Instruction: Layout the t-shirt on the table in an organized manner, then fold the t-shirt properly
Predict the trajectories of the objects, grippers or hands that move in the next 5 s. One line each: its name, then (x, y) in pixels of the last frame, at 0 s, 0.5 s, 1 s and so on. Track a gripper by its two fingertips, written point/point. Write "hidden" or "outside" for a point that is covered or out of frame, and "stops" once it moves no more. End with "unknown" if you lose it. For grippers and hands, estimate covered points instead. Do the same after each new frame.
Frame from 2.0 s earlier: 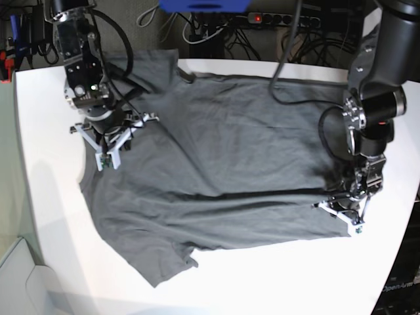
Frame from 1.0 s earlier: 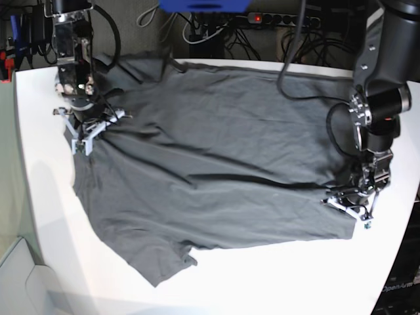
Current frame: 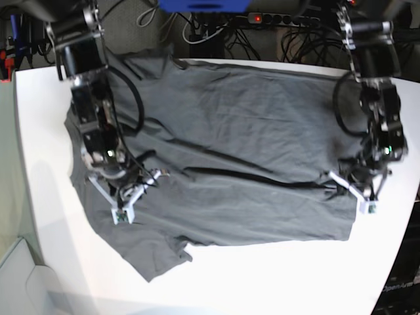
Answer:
grey t-shirt: (209, 156) (209, 156) (213, 154) (219, 151) (219, 152) (219, 152) (219, 152) (213, 155) (211, 156) stops
robot's left gripper: (339, 194)/(339, 194) (322, 143)/(322, 143) (325, 128)/(325, 128) (354, 111)/(354, 111) (351, 123)/(351, 123) (349, 159)/(348, 159) (353, 153)/(353, 153) (340, 170)/(339, 170) (335, 181)/(335, 181) (333, 199)/(332, 199) (335, 208)/(334, 208)
robot's right gripper: (141, 192)/(140, 192) (141, 200)/(140, 200) (144, 190)/(143, 190) (145, 186)/(144, 186) (143, 185)/(142, 185) (134, 195)/(133, 195) (130, 162)/(129, 162) (120, 186)/(119, 186) (120, 202)/(119, 202) (130, 212)/(129, 212) (123, 204)/(122, 204)

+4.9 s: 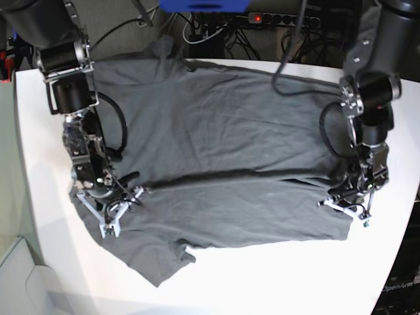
robot's left gripper: (335, 207)/(334, 207) (358, 234)/(358, 234) (346, 205)/(345, 206) (347, 195)/(347, 195) (377, 126)/(372, 128) (389, 103)/(365, 108) (386, 101)/(363, 103) (380, 100)/(359, 103) (379, 101)/(358, 105) (368, 102)/(367, 103) (370, 97)/(369, 97)
robot's right gripper: (125, 206)/(124, 206) (119, 198)/(118, 198) (105, 202)/(104, 202) (99, 194)/(98, 194) (113, 161)/(97, 162) (107, 140)/(87, 139) (103, 126)/(84, 126) (103, 125)/(83, 125) (88, 125)/(68, 123) (81, 123)/(62, 122) (85, 97)/(66, 99)

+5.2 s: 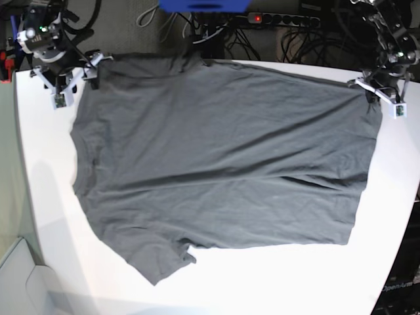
grey t-shirt: (217, 157) (217, 157) (217, 157) (217, 157) (217, 157) (217, 157) (214, 159) (211, 161) (209, 165) (210, 170) (211, 173)
robot's left gripper: (369, 97)/(368, 97) (370, 97)/(369, 97) (370, 97)/(369, 97) (370, 97)/(368, 97) (370, 97)/(368, 97) (368, 94)/(367, 95) (373, 97)/(372, 98) (375, 109)/(374, 109) (383, 113)/(381, 113) (384, 125)/(383, 125) (375, 118)/(373, 118)
robot's right gripper: (99, 86)/(80, 89) (91, 82)/(72, 83) (102, 73)/(83, 75) (111, 68)/(92, 70) (106, 69)/(104, 69) (107, 77)/(105, 77) (94, 95)/(92, 96) (78, 104)/(75, 105) (61, 110)/(58, 111) (68, 123)/(66, 123) (72, 135)/(69, 135)

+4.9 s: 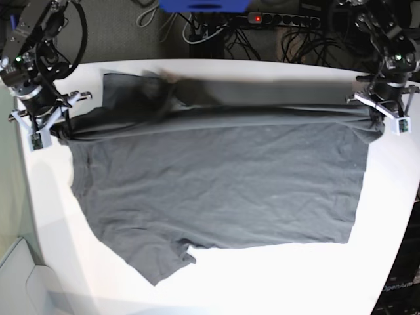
grey t-shirt: (211, 173) (212, 174) (214, 177) (214, 184) stops
robot's left gripper: (376, 119)/(375, 119) (376, 124)/(374, 125) (373, 143)/(372, 143) (376, 158)/(375, 158) (374, 168)/(373, 168) (367, 167)/(366, 168) (377, 164)/(357, 171) (380, 137)/(348, 147) (374, 136)/(343, 147) (373, 139)/(343, 151) (373, 140)/(343, 151)
robot's right gripper: (71, 135)/(69, 135) (94, 138)/(92, 138) (91, 159)/(89, 160) (90, 170)/(87, 171) (95, 184)/(93, 184) (98, 188)/(96, 188) (105, 181)/(91, 186) (112, 155)/(90, 165) (115, 131)/(93, 140) (94, 144)/(74, 150) (92, 153)/(73, 158)

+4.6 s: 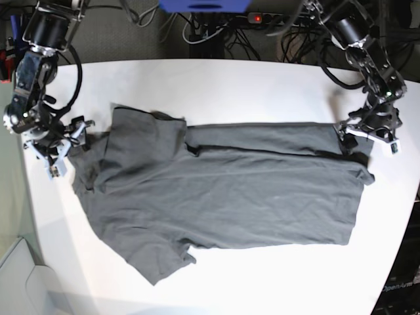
grey t-shirt: (213, 187) (213, 187) (212, 187) (211, 180) (211, 164) (215, 145) stops
robot's left gripper: (373, 139)/(343, 151) (373, 140)/(343, 152) (365, 144)/(348, 150) (360, 139)/(354, 141) (366, 119)/(363, 120) (370, 102)/(368, 103) (373, 100)/(365, 102) (383, 97)/(357, 103) stops
robot's right gripper: (91, 146)/(71, 152) (92, 148)/(74, 152) (90, 145)/(81, 147) (89, 138)/(82, 139) (87, 116)/(81, 118) (94, 90)/(88, 92) (94, 89)/(87, 92) (73, 100)/(52, 106) (99, 66)/(78, 70) (130, 65)/(109, 72) (132, 61)/(112, 68)

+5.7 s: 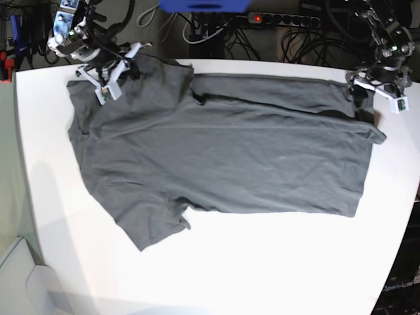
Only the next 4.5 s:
robot's left gripper: (383, 97)/(356, 103) (383, 97)/(356, 103) (383, 97)/(356, 103) (383, 97)/(356, 103) (389, 93)/(362, 101) (403, 106)/(374, 115) (407, 180)/(377, 188) (393, 190)/(366, 199) (392, 196)/(365, 206) (373, 201)/(349, 212)
robot's right gripper: (139, 72)/(138, 72) (129, 94)/(128, 95) (123, 140)/(121, 140) (120, 132)/(114, 135) (116, 130)/(97, 139) (104, 145)/(85, 153) (102, 202)/(85, 207) (106, 200)/(91, 200) (116, 190)/(104, 191) (115, 188)/(113, 189)

